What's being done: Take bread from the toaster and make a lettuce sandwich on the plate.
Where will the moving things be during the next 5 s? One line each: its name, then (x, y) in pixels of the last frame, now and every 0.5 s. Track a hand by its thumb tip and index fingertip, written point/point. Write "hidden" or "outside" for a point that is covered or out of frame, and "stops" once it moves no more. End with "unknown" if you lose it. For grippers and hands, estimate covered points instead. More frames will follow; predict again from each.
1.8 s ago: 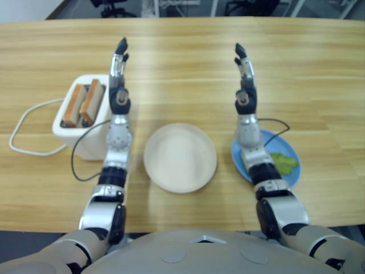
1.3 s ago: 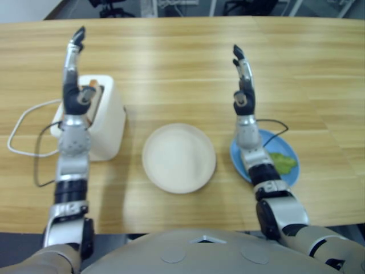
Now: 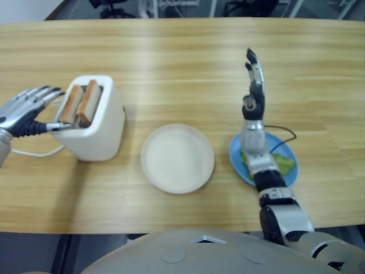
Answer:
slice of bread: (76, 111) (76, 111) (77, 110) (76, 108) (75, 105) (69, 95) (60, 82) (61, 53) (121, 58) (162, 92) (176, 123)
left robot hand: (73, 126)/(65, 92) (77, 128)/(68, 98) (82, 126)/(68, 98) (80, 121)/(66, 100) (72, 113)/(61, 101) (64, 97)/(53, 87) (53, 76)/(41, 66) (54, 50)/(38, 39) (116, 60)/(105, 44) (158, 98)/(154, 84) (171, 130)/(171, 116)
right robot hand: (248, 100)/(249, 49) (250, 100)/(251, 48) (251, 100)/(252, 49) (252, 101)/(253, 50) (253, 102)/(255, 52) (255, 102)/(257, 53) (255, 103)/(258, 54) (256, 103)/(259, 54) (257, 100)/(261, 50) (262, 97)/(267, 45) (265, 96)/(271, 44)

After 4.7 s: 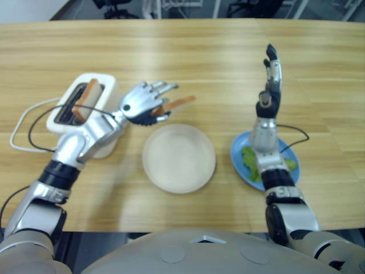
slice of bread: (173, 107) (179, 133) (184, 155) (187, 158) (188, 160) stops
slice of bread: (91, 106) (92, 105) (93, 105) (96, 105) (96, 104) stops
green lettuce leaf: (267, 163) (268, 164) (269, 165) (271, 166) (272, 167) (273, 168) (275, 169) (275, 169) (274, 171) (276, 173) (278, 175)
white toaster: (88, 115) (89, 115) (91, 115) (93, 115) (94, 115) (95, 114) stops
blue plate: (265, 161) (266, 162) (267, 162) (269, 164) (270, 164) (271, 165) (273, 166) (274, 167) (277, 169) stops
left robot hand: (170, 114)/(168, 101) (172, 141)/(173, 127) (175, 161)/(178, 142) (175, 153)/(182, 119) (163, 118)/(159, 45) (140, 94)/(125, 1) (126, 94)/(108, 0) (127, 98)/(106, 0) (120, 99)/(99, 0) (117, 98)/(96, 0) (118, 94)/(96, 0)
right robot hand: (265, 96)/(270, 44) (266, 97)/(271, 44) (268, 97)/(273, 44) (272, 97)/(277, 42) (276, 105)/(285, 61) (286, 137)/(293, 104) (289, 166)/(290, 136) (278, 173)/(274, 143) (279, 172)/(271, 152) (277, 166)/(267, 153) (274, 156)/(264, 147)

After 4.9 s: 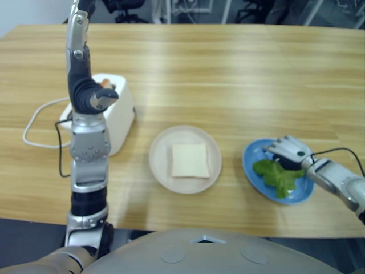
green lettuce leaf: (278, 175) (278, 175) (278, 174) (278, 174) (276, 174) (275, 166) (273, 157) (261, 140) (220, 135) (194, 142) (191, 159)
left robot hand: (118, 95)/(96, 0) (120, 94)/(98, 0) (125, 95)/(103, 0) (125, 96)/(104, 0) (128, 95)/(108, 0) (129, 95)/(111, 0) (130, 94)/(113, 0) (132, 91)/(115, 0) (136, 86)/(116, 0) (138, 83)/(118, 0) (139, 84)/(121, 0)
right robot hand: (274, 158)/(263, 148) (278, 154)/(269, 140) (287, 167)/(284, 138) (281, 180)/(275, 148) (279, 188)/(271, 156) (278, 176)/(269, 152) (275, 159)/(266, 146) (265, 140)/(256, 131) (224, 133)/(213, 124) (197, 139)/(186, 131) (194, 155)/(182, 149)

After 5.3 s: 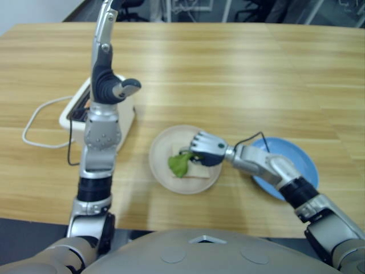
green lettuce leaf: (189, 162) (193, 166) (192, 163) (190, 155) stops
left robot hand: (141, 84)/(123, 0) (143, 87)/(127, 0) (143, 87)/(129, 0) (146, 89)/(133, 0) (122, 78)/(101, 0) (97, 70)/(69, 6) (93, 84)/(71, 35) (92, 99)/(75, 63) (99, 112)/(82, 83) (101, 112)/(86, 89) (99, 107)/(87, 91)
right robot hand: (191, 159)/(180, 152) (192, 174)/(175, 150) (193, 179)/(176, 147) (190, 161)/(178, 129) (207, 137)/(203, 101) (224, 116)/(228, 77) outside outside (351, 136)/(364, 46) (345, 137)/(361, 42) (336, 140)/(357, 35)

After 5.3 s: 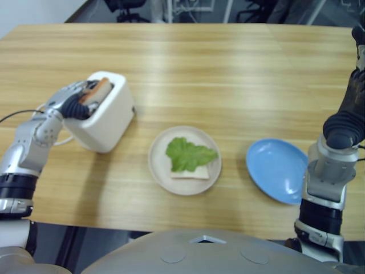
slice of bread: (98, 100) (98, 96) (92, 66) (113, 61) (160, 92) (184, 121) (188, 133) (193, 145) (194, 151) stops
left robot hand: (98, 104)/(88, 91) (97, 98)/(86, 87) (86, 70)/(77, 57) (107, 69)/(98, 53) (155, 98)/(154, 82) (176, 127)/(179, 115) (179, 139)/(184, 126) (182, 151)/(188, 138) (184, 156)/(191, 144) (184, 160)/(192, 147) (178, 165)/(192, 153)
right robot hand: (331, 142)/(354, 31) (321, 139)/(350, 33) (310, 134)/(345, 33) (302, 125)/(333, 35) (274, 107)/(288, 43) (238, 111)/(237, 73) (229, 127)/(219, 91) (220, 144)/(201, 110) (218, 159)/(197, 128) (217, 173)/(197, 146) (216, 183)/(195, 155)

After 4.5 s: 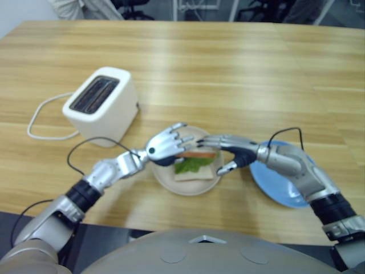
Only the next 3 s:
slice of bread: (193, 163) (193, 163) (192, 167) (192, 167) (192, 167) (192, 167) (192, 155)
slice of bread: (195, 153) (193, 153) (188, 158) (188, 158) (189, 159) (189, 159) (189, 147)
green lettuce leaf: (193, 156) (193, 156) (191, 159) (191, 159) (190, 159) (190, 159) (191, 148)
beige plate: (188, 160) (188, 160) (187, 163) (187, 164) (186, 164) (186, 164) (189, 150)
left robot hand: (184, 160)/(192, 147) (178, 165)/(192, 153) (186, 182)/(202, 136) (150, 150)/(161, 101) (136, 152)/(144, 134) (139, 197)/(145, 195) (156, 182)/(161, 174)
right robot hand: (217, 173)/(197, 146) (216, 183)/(195, 155) (216, 188)/(195, 162) (226, 171)/(202, 140) (256, 164)/(222, 129) (235, 214)/(228, 210) (210, 196)/(205, 192)

